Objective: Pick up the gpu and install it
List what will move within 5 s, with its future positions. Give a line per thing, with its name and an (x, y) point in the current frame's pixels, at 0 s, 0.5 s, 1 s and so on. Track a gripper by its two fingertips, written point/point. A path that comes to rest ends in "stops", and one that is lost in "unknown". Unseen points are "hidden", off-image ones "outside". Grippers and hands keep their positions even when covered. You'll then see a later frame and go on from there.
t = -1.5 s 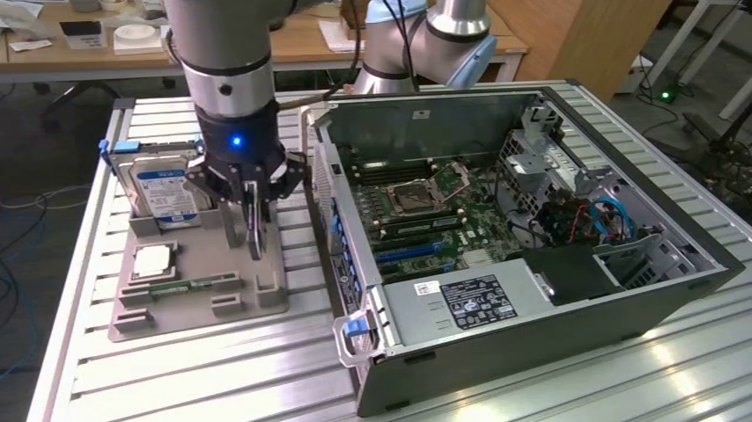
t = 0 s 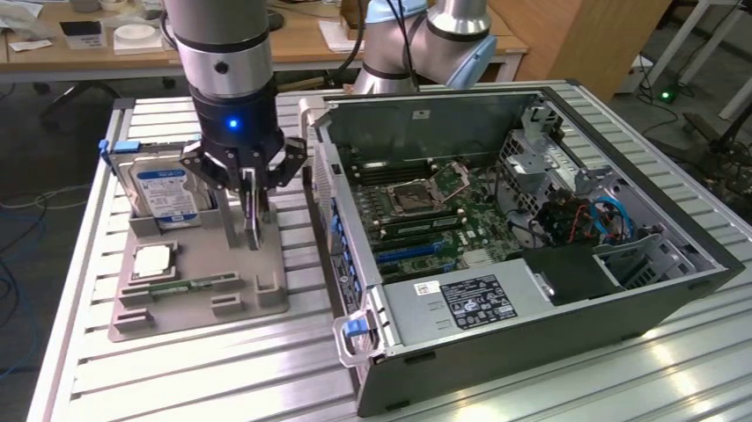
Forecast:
graphics card: (250, 205) (249, 200) (249, 195) (247, 188) (245, 173) (243, 159) (243, 153) (242, 147) (242, 141) (241, 135) (253, 132)
gripper: (263, 205)/(247, 206) (263, 205)/(247, 206) (262, 201)/(247, 202) (261, 188)/(244, 189) (259, 174)/(242, 175) (257, 159)/(239, 159) (255, 143)/(236, 143) (253, 129)/(234, 129) (253, 134)/(234, 134) (253, 134)/(234, 135) (262, 133)/(243, 134)

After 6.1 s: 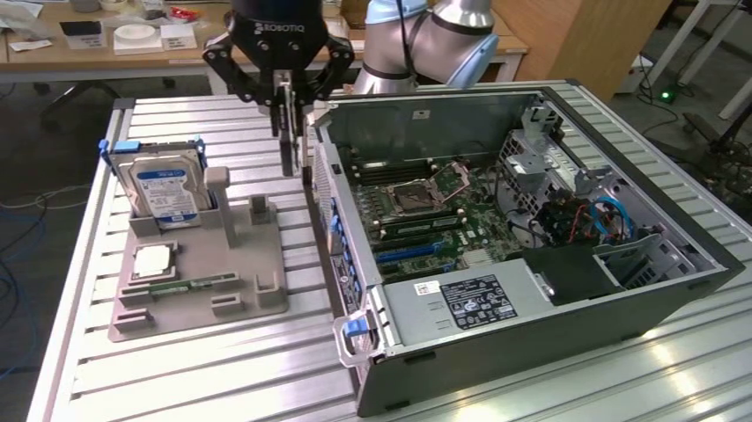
graphics card: (287, 128) (299, 126) (312, 125) (325, 123) (337, 122) (348, 121) (359, 120) (370, 119) (381, 118) (391, 118) (401, 117)
gripper: (295, 131)/(276, 131) (307, 130)/(289, 130) (318, 129)/(301, 129) (330, 128)/(312, 129) (340, 128)/(322, 128) (350, 127)/(333, 127) (361, 126)/(344, 127) (371, 126)/(354, 126) (380, 125)/(364, 125) (389, 124)/(373, 125) (398, 124)/(383, 124)

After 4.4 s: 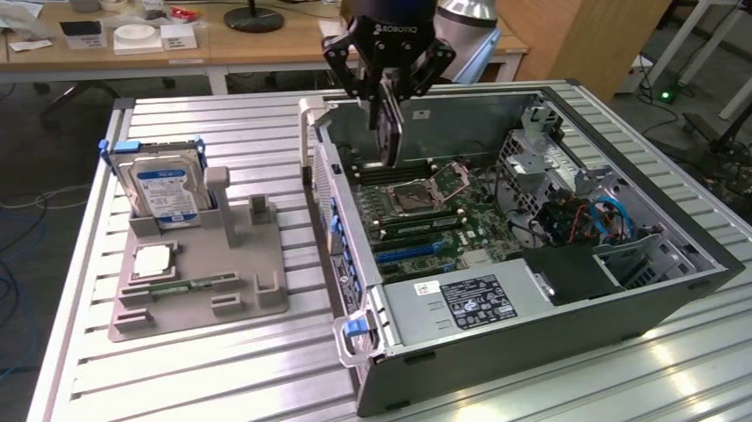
graphics card: (389, 118) (399, 118) (409, 117) (418, 116) (428, 115) (438, 115) (449, 114) (459, 114) (470, 113) (481, 112) (494, 112)
gripper: (387, 125)/(371, 125) (397, 124)/(381, 124) (405, 123)/(390, 124) (414, 123)/(398, 123) (423, 122)/(407, 123) (432, 122)/(417, 122) (441, 121)/(426, 121) (452, 120)/(437, 121) (458, 120)/(444, 120) (471, 119)/(457, 119) (485, 118)/(471, 118)

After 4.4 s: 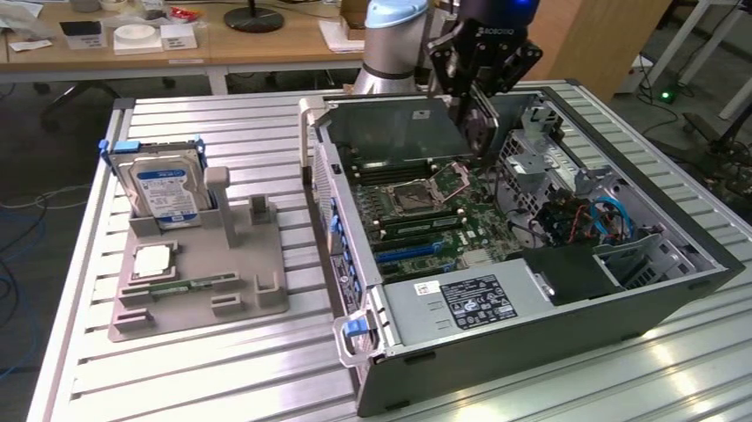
graphics card: (478, 113) (491, 112) (504, 112) stops
gripper: (468, 119)/(454, 120) (483, 118)/(469, 118) (496, 117)/(482, 118) (503, 116)/(489, 117) stops

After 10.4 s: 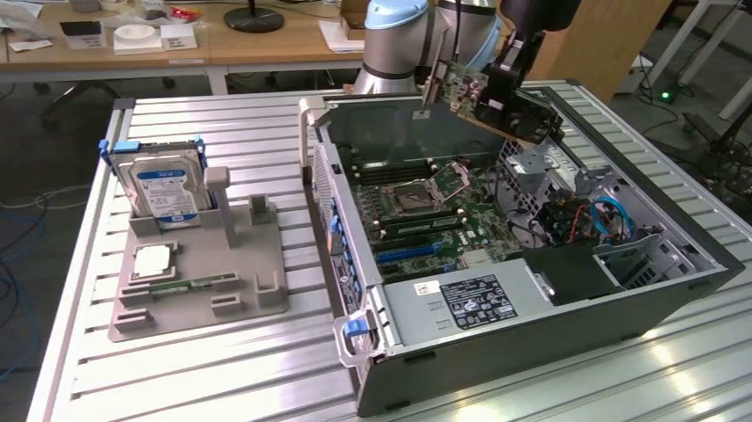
graphics card: (495, 102) (493, 102) (492, 102) (491, 103) (489, 104) (489, 105) (488, 106) (487, 108) (486, 111) stops

